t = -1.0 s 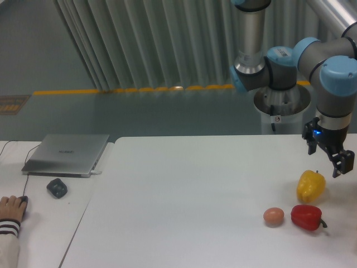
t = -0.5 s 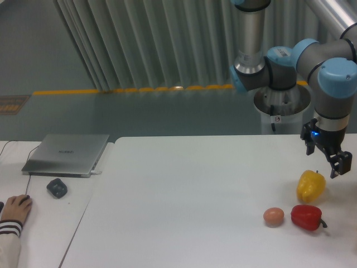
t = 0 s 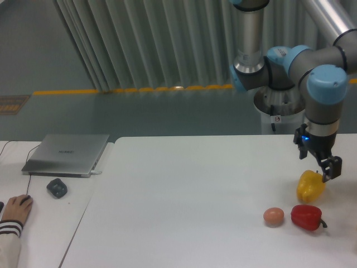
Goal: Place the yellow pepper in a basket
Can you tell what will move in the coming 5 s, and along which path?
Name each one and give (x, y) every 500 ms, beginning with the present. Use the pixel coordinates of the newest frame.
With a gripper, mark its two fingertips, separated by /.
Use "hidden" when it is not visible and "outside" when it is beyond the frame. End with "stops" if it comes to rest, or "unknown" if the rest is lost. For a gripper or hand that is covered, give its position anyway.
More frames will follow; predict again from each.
yellow pepper: (311, 186) (311, 186) (311, 186) (311, 186) (311, 186) (310, 186) (309, 185) (315, 182) (340, 183) hidden hidden
gripper: (325, 178)/(304, 158) (309, 189)/(293, 168) (322, 187)/(297, 171) (322, 189)/(295, 174) (321, 191)/(294, 176) (317, 193)/(292, 177) (313, 191)/(296, 181) (316, 184)/(302, 176) (349, 186)/(332, 178) outside outside

